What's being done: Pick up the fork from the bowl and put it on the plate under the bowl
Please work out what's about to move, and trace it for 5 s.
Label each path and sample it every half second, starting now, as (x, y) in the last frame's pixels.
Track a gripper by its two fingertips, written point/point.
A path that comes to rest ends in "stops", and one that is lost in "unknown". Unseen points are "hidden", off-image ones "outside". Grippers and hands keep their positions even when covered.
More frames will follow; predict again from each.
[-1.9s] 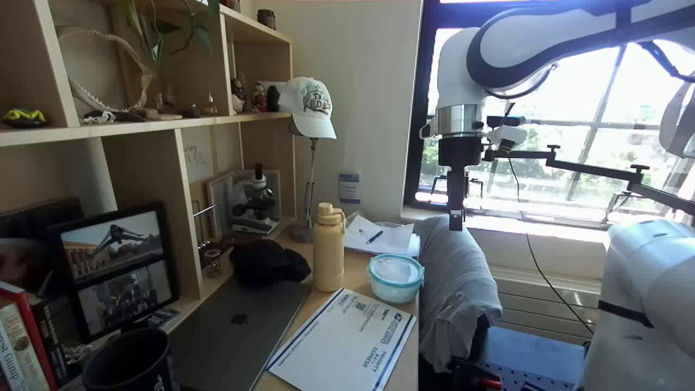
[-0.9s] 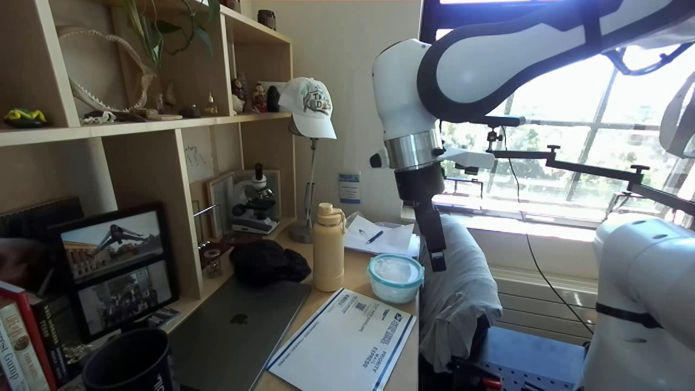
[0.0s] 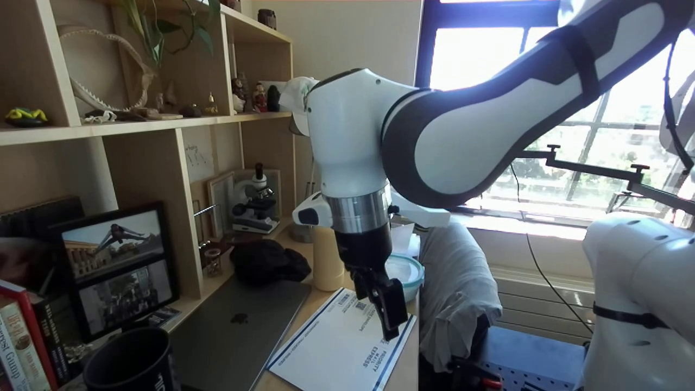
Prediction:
gripper: (362, 299)/(389, 334) (350, 330)/(387, 367) (342, 337)/(380, 376) (292, 386)/outside outside outside outside outside outside outside outside

